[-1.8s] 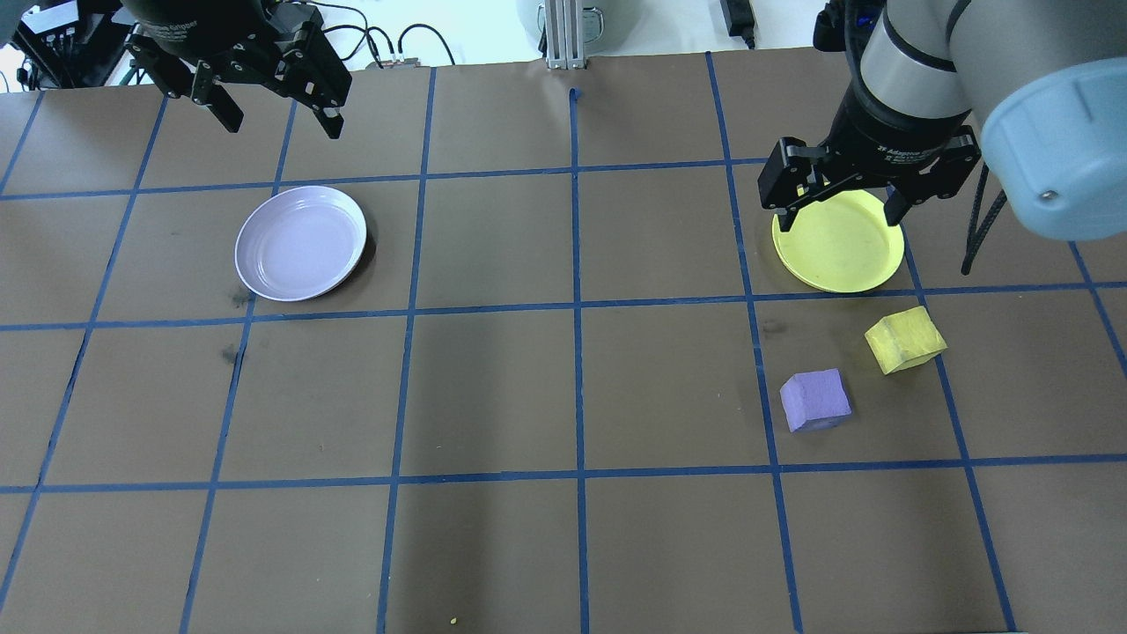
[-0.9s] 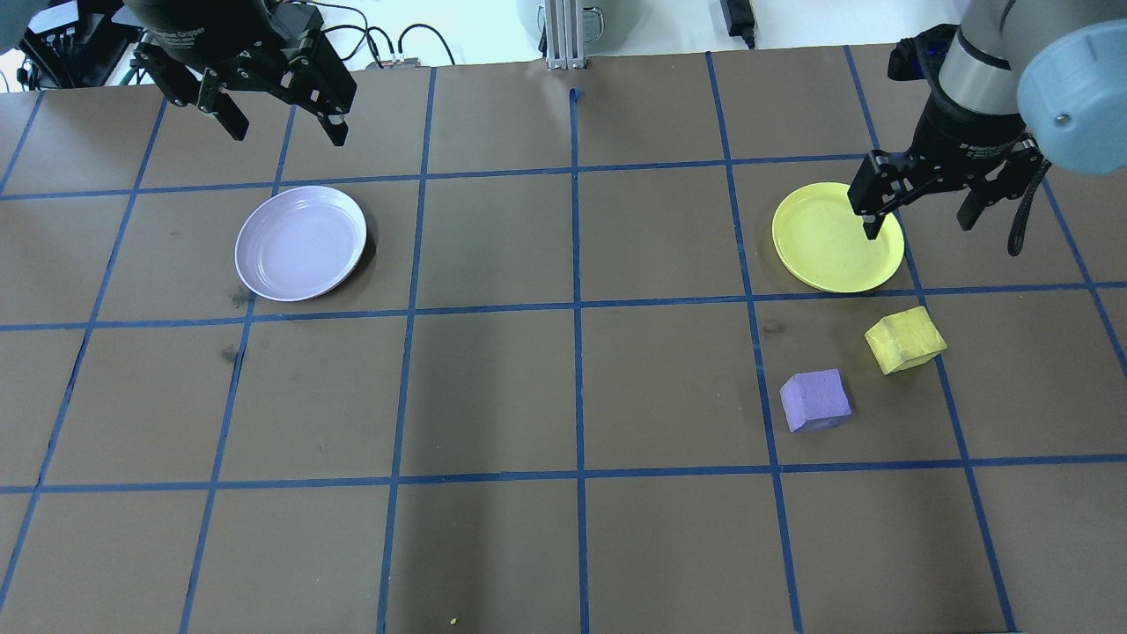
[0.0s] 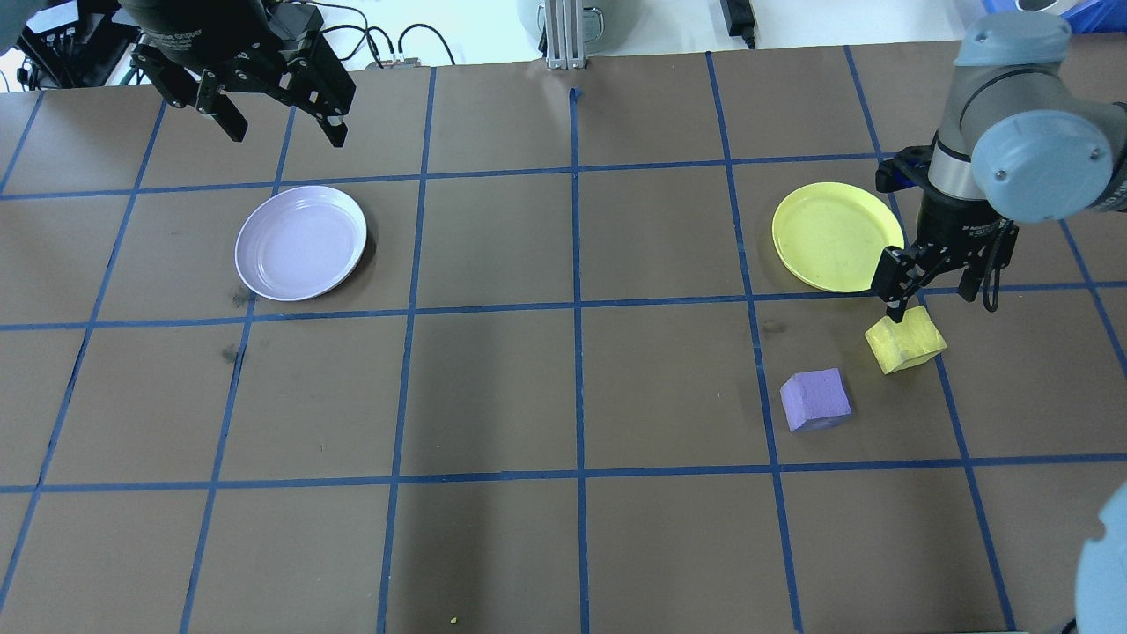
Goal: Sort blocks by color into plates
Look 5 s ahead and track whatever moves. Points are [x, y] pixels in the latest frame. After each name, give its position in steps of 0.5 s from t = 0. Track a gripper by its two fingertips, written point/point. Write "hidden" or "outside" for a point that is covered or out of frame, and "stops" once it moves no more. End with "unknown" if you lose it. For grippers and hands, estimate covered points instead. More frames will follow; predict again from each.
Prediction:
yellow block: [905, 340] [905, 340] [911, 338] [913, 333] [918, 301] [909, 246] [880, 212] [849, 222] [827, 229] stops
robot's left gripper: [244, 133]/[338, 139] [244, 132]/[338, 138] [244, 133]/[338, 139] [245, 133]/[339, 139] [245, 133]/[339, 139] [234, 128]/[331, 134] [237, 125]/[334, 131] [241, 126]/[337, 132] [234, 123]/[331, 129] [220, 132]/[323, 138] [261, 142]/[356, 142]
robot's right gripper: [897, 318]/[965, 299] [889, 332]/[952, 312] [892, 343]/[942, 328] [914, 330]/[916, 329] [911, 305]/[912, 304] [926, 241]/[928, 241] [879, 197]/[889, 195] [827, 212]/[889, 199] [832, 233]/[895, 221] [835, 296]/[904, 293] [799, 366]/[868, 369]

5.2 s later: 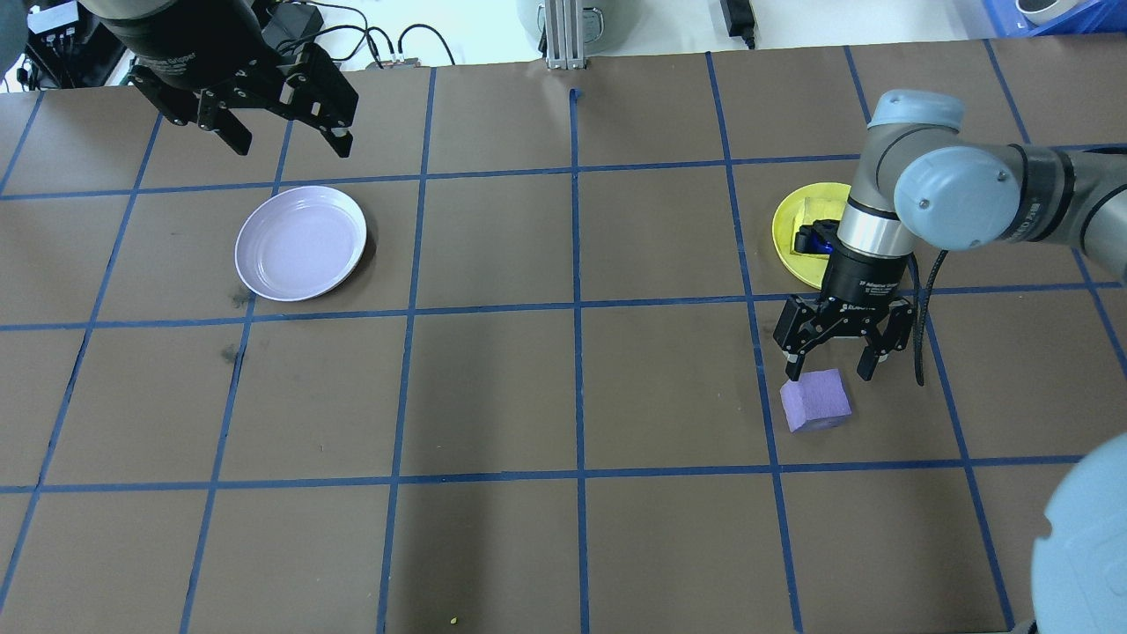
purple block: [815, 400] [815, 400] [815, 398] [813, 382] [715, 313] [586, 306] [504, 329] [488, 355] stops
robot's left gripper: [244, 145]/[340, 149] [179, 142]/[288, 146] [156, 143]/[271, 145] [157, 157]/[274, 156] [176, 152]/[291, 148] [162, 156]/[282, 152] [137, 167]/[263, 164] [135, 227]/[262, 225] [79, 321]/[219, 316] [91, 333]/[226, 329] [124, 324]/[253, 317]
robot's right gripper: [793, 378]/[861, 378] [803, 404]/[842, 402] [815, 412]/[815, 412] [808, 372]/[808, 372] [721, 323]/[721, 323] [577, 314]/[577, 314] [485, 340]/[497, 343] [450, 354]/[518, 366] [454, 341]/[522, 351] [495, 275]/[566, 286] [634, 234]/[706, 228]

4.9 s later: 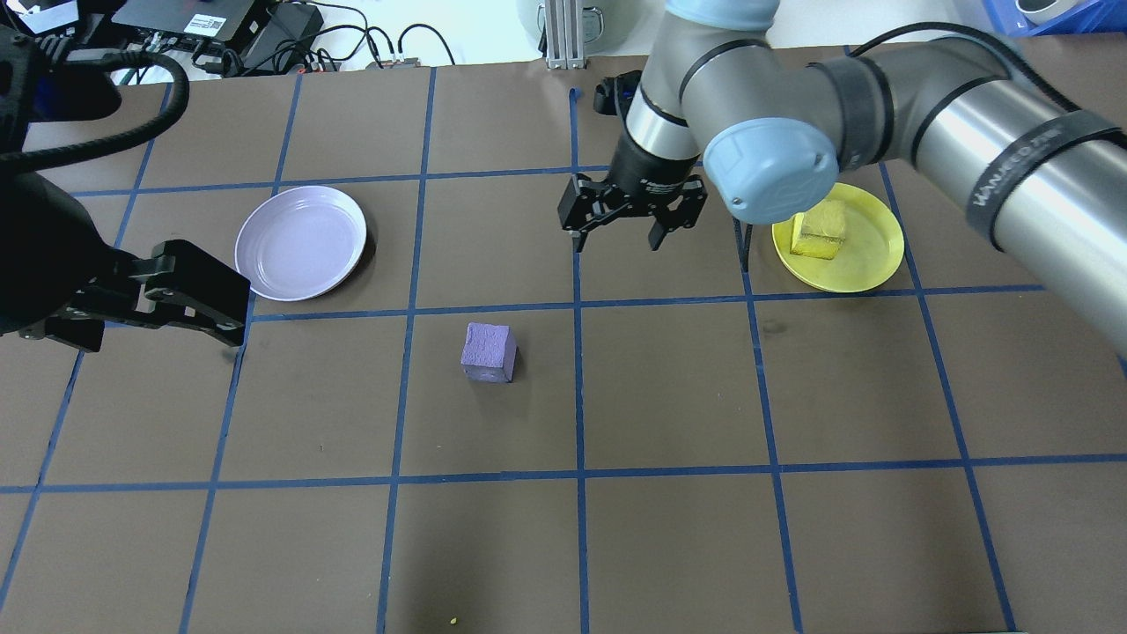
robot's left gripper: [107, 331]/[239, 325] [246, 273]/[348, 263] [316, 240]/[399, 238] [408, 233]/[483, 236] [421, 253]/[494, 258] [428, 294]/[499, 291] [443, 317]/[510, 314] [446, 330]/[512, 327] [447, 350]/[513, 348] [451, 357]/[513, 355] [476, 360]/[495, 360]
robot's right gripper: [610, 239]/[681, 235] [743, 219]/[820, 198] [779, 223]/[862, 197] stops

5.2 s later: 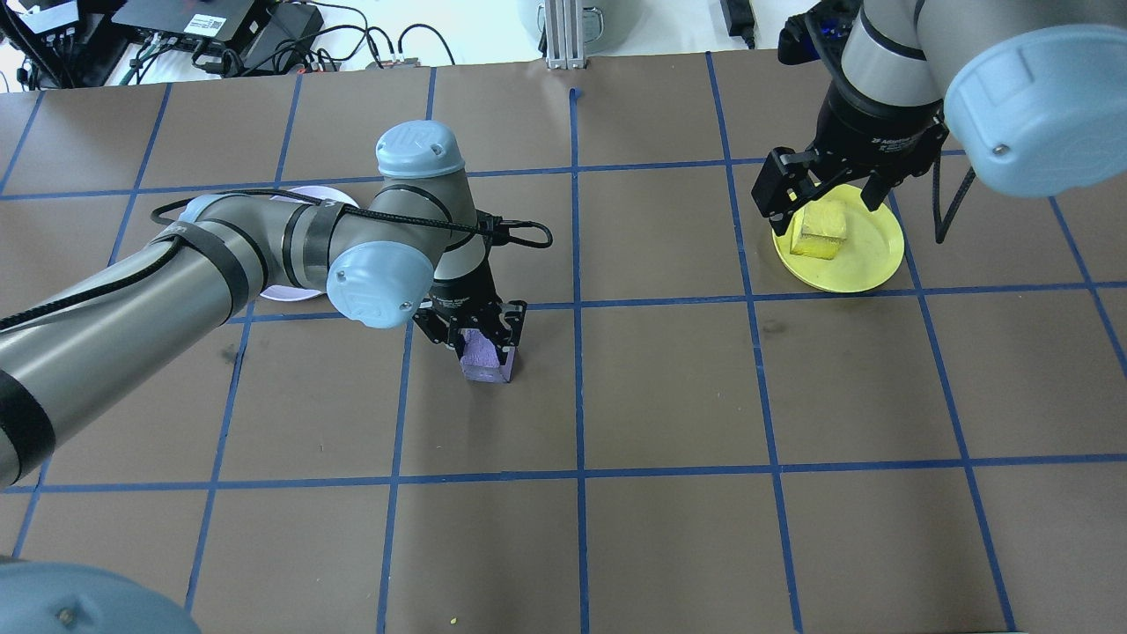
purple block: [488, 354] [485, 350] [390, 263] [299, 206] [273, 207] [286, 215] [295, 223] stops
robot's left gripper: [483, 360]/[488, 360] [475, 354]/[475, 354] [393, 270]/[393, 270] [272, 195]/[274, 195] [259, 206]/[260, 206] [273, 217]/[288, 216] [256, 211]/[308, 210] [255, 198]/[309, 197] [276, 166]/[338, 164] [279, 134]/[356, 124] [248, 174]/[335, 160]
robot's right gripper: [779, 226]/[866, 204] [783, 228]/[870, 206] [785, 233]/[874, 214] [787, 230]/[877, 211] [787, 230]/[877, 211] [789, 230]/[879, 210] [792, 230]/[882, 210] [792, 232]/[882, 211] [799, 232]/[889, 210] stops

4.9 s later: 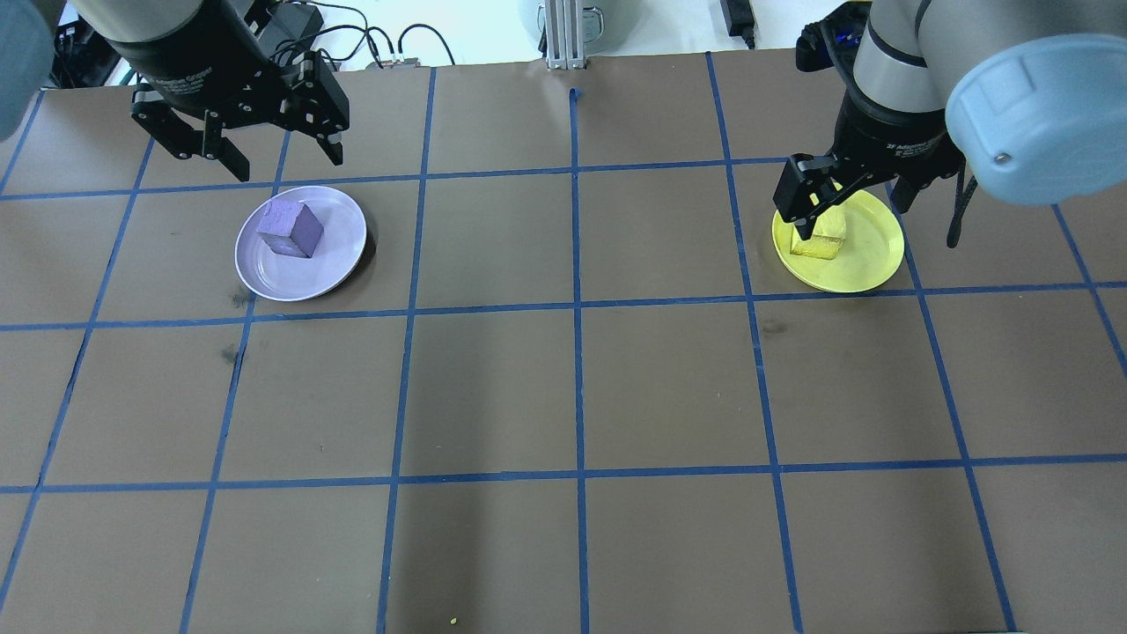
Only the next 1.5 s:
robot's left gripper: [252, 166]/[338, 153] [244, 187]/[331, 173] [239, 187]/[328, 174] [228, 180]/[323, 167]

